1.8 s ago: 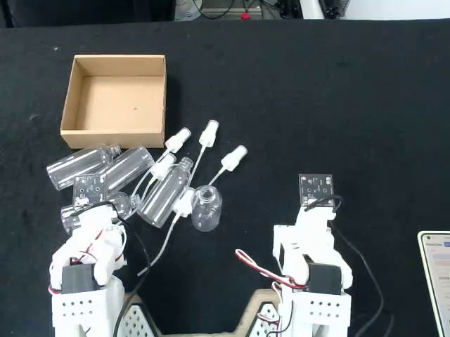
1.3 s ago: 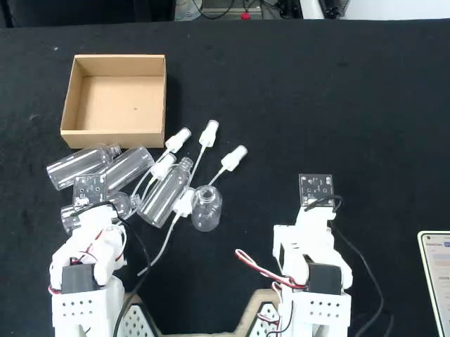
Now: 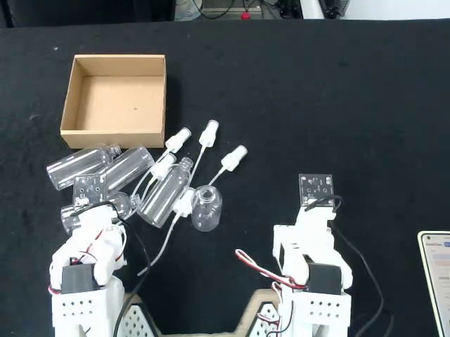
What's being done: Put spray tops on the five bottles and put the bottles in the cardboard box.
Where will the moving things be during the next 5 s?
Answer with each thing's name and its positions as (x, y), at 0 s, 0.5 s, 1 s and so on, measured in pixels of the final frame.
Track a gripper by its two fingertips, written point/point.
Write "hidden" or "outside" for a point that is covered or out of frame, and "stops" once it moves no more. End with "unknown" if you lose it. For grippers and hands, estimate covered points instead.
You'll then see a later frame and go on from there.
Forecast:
left gripper: (103, 237)/(108, 237) (103, 237)/(108, 237) (103, 237)/(108, 237) (103, 237)/(108, 237) (100, 223)/(111, 228) (97, 205)/(115, 215) (91, 194)/(127, 215) (87, 198)/(116, 227) (87, 204)/(109, 233) (91, 204)/(110, 232) (95, 204)/(111, 231)
right gripper: (295, 235)/(301, 235) (295, 235)/(301, 235) (292, 206)/(298, 206) (289, 169)/(295, 169) (274, 174)/(281, 172) (257, 189)/(263, 186) (250, 194)/(256, 192) stops

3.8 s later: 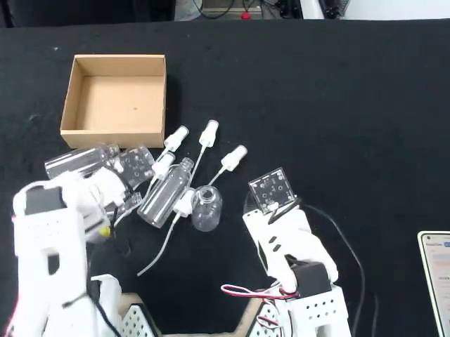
clear plastic bottle: (101, 210) (103, 212) (104, 214) (105, 215) hidden hidden hidden (37, 259) (37, 256) (39, 256) (42, 257)
left gripper: (86, 204)/(108, 234) (90, 204)/(109, 232) (93, 204)/(110, 231) (96, 204)/(111, 229) (63, 217)/(86, 235) (29, 233)/(60, 243) (19, 248)/(50, 252) (25, 245)/(57, 251) (26, 233)/(60, 241) (30, 228)/(64, 238) (35, 228)/(67, 240)

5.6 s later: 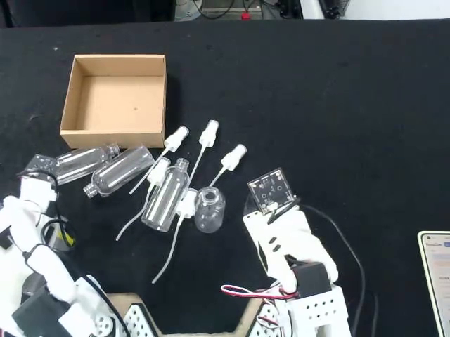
clear plastic bottle: (46, 259) (50, 236) (53, 213) (52, 208) (37, 260) (39, 255) (57, 252) (64, 254) (67, 256) (51, 258) (23, 271)
left gripper: (41, 228)/(72, 243) (39, 211)/(71, 217) (38, 194)/(69, 191) (32, 192)/(61, 181) (14, 237)/(34, 222) (20, 231)/(42, 217) (45, 232)/(76, 221) (46, 233)/(81, 225) (42, 233)/(85, 225) (40, 237)/(84, 233) (28, 247)/(65, 242)

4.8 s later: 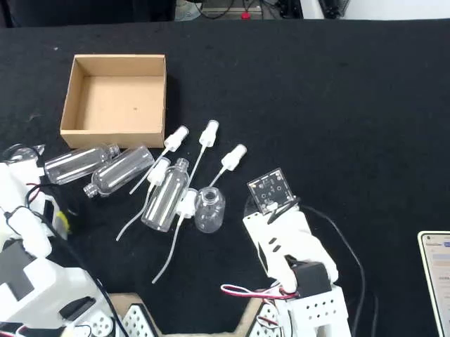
clear plastic bottle: (25, 261) (21, 286) (18, 312) (15, 332) (15, 332) (15, 332) (15, 332) (15, 332) hidden hidden hidden
left gripper: (32, 235)/(68, 232) (23, 264)/(60, 258) (15, 293)/(53, 283) (8, 315)/(44, 305) (5, 311)/(31, 309) (1, 309)/(20, 307) (0, 308)/(15, 295) (2, 298)/(21, 272) (5, 286)/(28, 251) (2, 292)/(18, 254) (0, 305)/(7, 265)

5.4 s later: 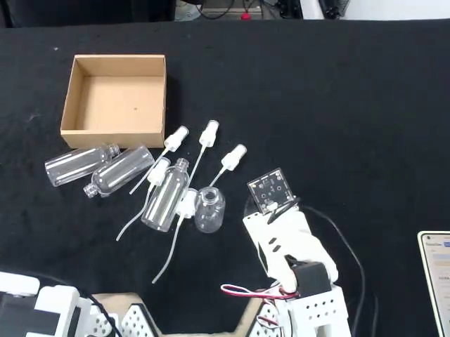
clear plastic bottle: hidden hidden hidden hidden hidden (17, 332) (17, 332) (17, 332) (14, 332) (7, 282) (20, 238)
left gripper: outside outside (1, 309)/(14, 295) (1, 302)/(12, 291) (1, 277)/(8, 268) (19, 235)/(25, 227) (53, 220)/(60, 216) (69, 236)/(76, 234) (76, 248)/(83, 245) stops

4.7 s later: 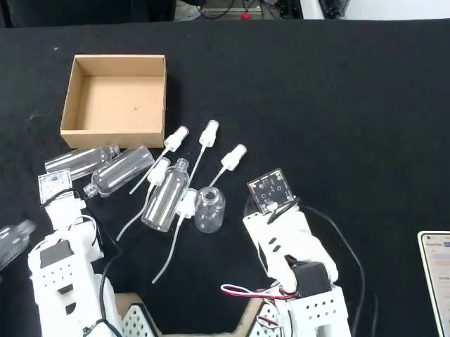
clear plastic bottle: (4, 249) (31, 231) (31, 231) (31, 231) (31, 231) (31, 231) (31, 231) (24, 235) (16, 239) (14, 251) (17, 265)
left gripper: (77, 251)/(84, 249) (77, 251)/(84, 249) (77, 251)/(84, 249) (59, 241)/(70, 240) (28, 216)/(54, 221) (21, 215)/(52, 231) (23, 217)/(54, 239) (17, 222)/(46, 243) (8, 227)/(36, 246) (4, 238)/(30, 253) (5, 245)/(37, 256)

